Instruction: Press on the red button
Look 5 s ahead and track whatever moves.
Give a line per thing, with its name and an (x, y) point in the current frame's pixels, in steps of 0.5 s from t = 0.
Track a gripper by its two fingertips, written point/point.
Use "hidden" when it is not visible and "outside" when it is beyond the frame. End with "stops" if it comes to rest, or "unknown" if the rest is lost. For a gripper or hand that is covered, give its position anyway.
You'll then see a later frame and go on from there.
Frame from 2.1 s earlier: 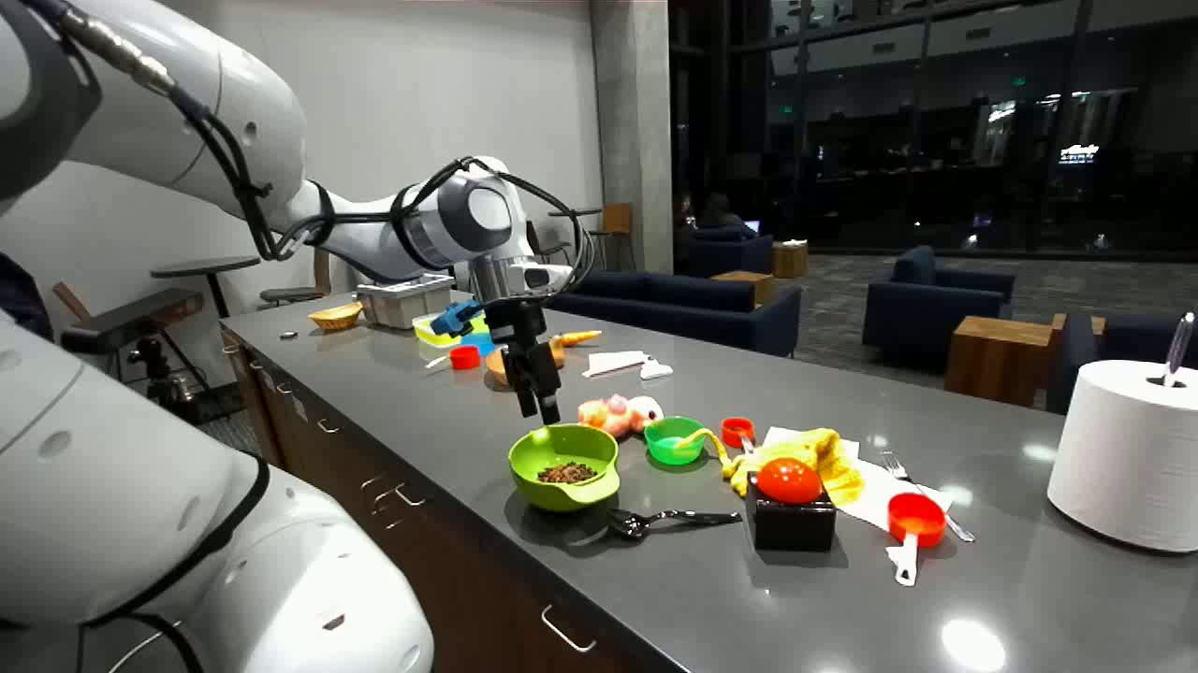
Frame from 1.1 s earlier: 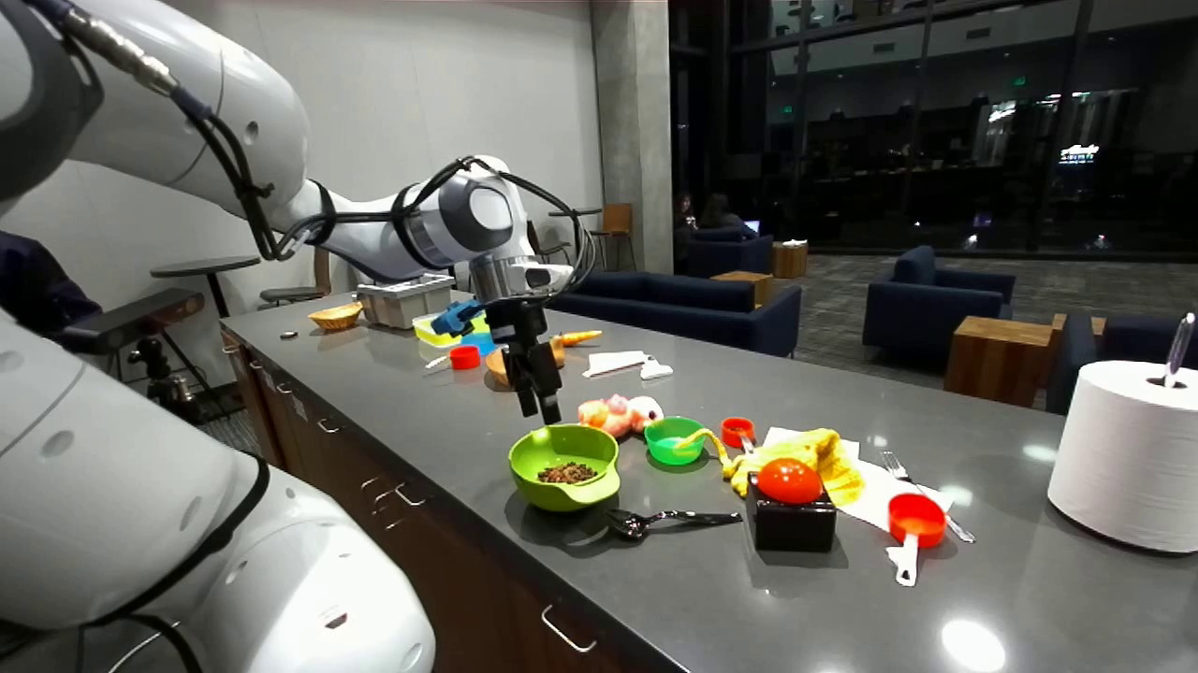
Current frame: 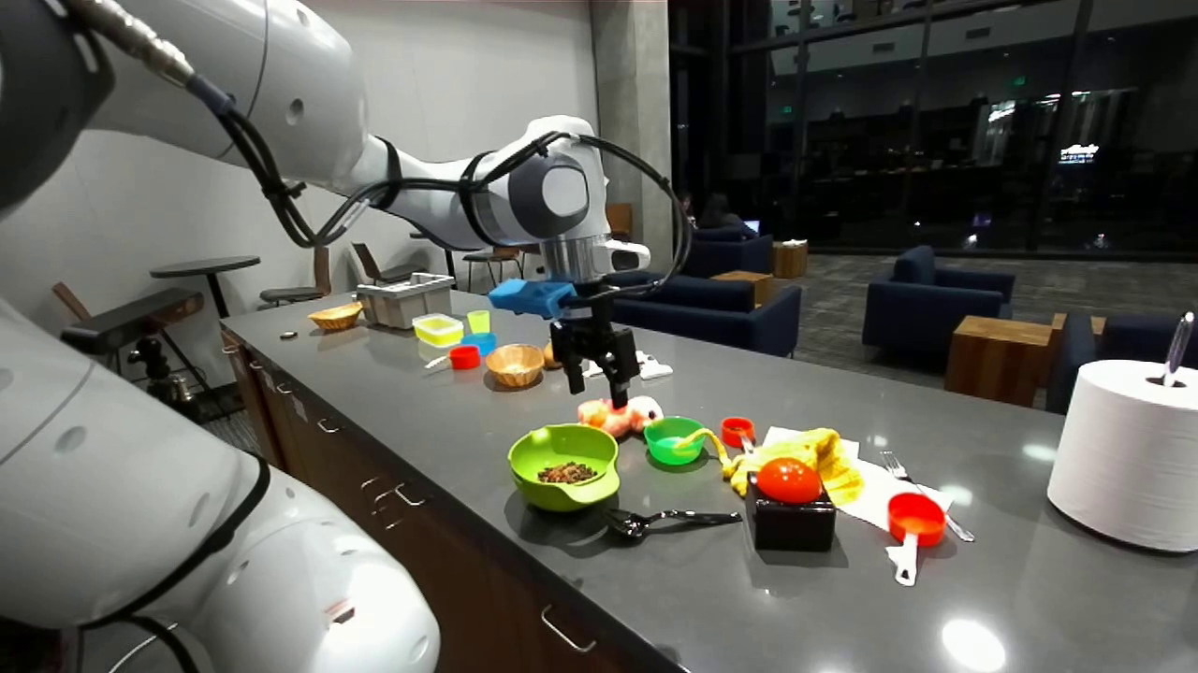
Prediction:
gripper: (621, 408)/(580, 394) (621, 409)/(581, 395) (642, 406)/(593, 393) (682, 396)/(631, 382) (701, 392)/(650, 378) (711, 397)/(659, 382) (761, 404)/(707, 388) (780, 403)/(725, 387) (786, 423)/(734, 406) (773, 437)/(752, 429) (769, 437)/(768, 437)

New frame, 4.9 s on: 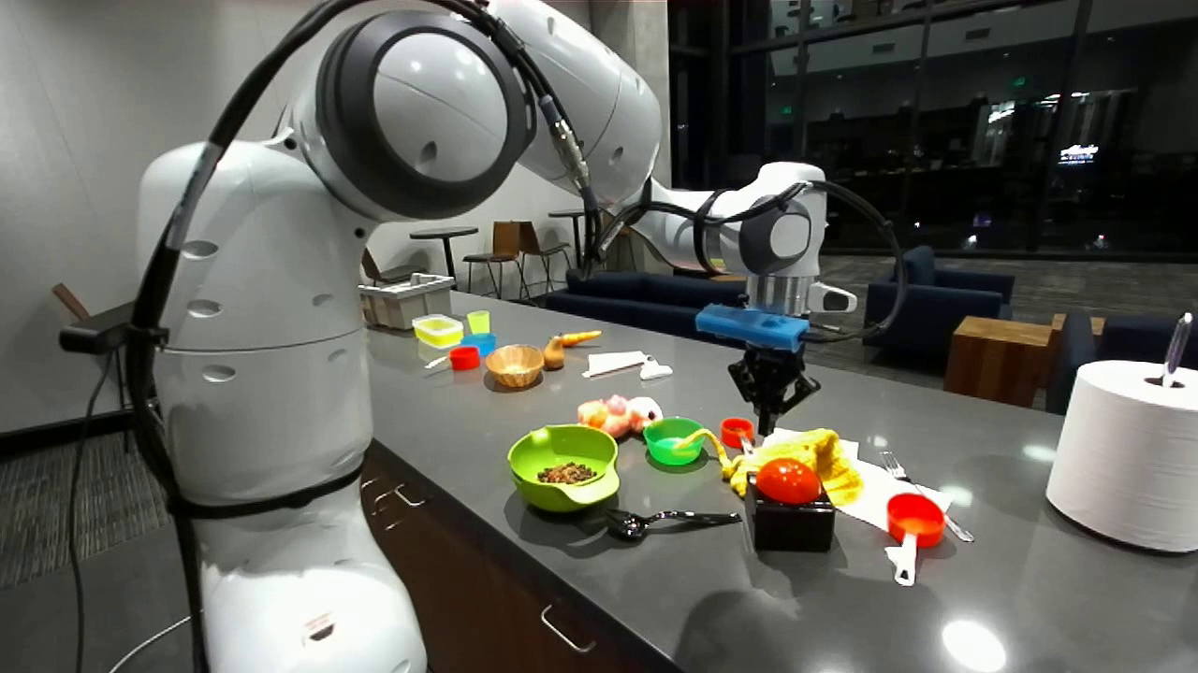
gripper: (767, 434)/(766, 434) (778, 445)/(778, 445) (779, 456)/(778, 456) (781, 467)/(781, 467) (784, 469)/(784, 468) (789, 471)/(788, 471) (794, 471)/(793, 471) (810, 462)/(809, 462) (834, 425)/(834, 425) (838, 387)/(837, 387) (793, 352)/(786, 351)

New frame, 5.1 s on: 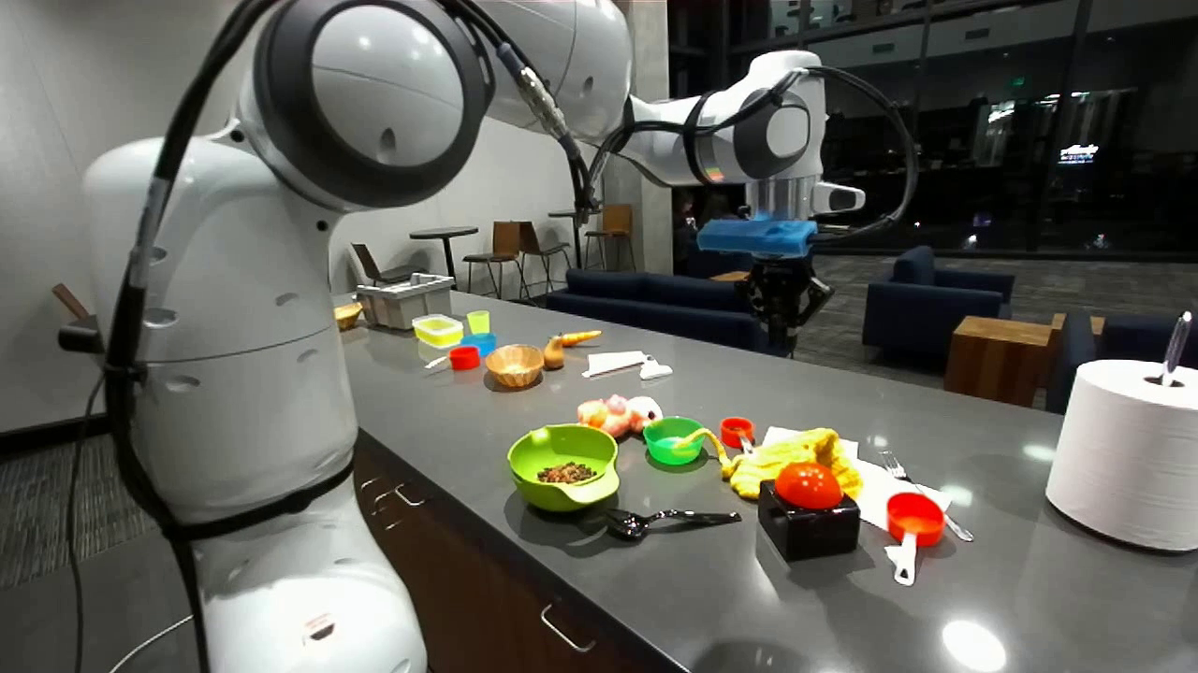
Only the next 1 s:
gripper: (786, 350)/(775, 348) (735, 366)/(698, 357) (708, 376)/(657, 366)

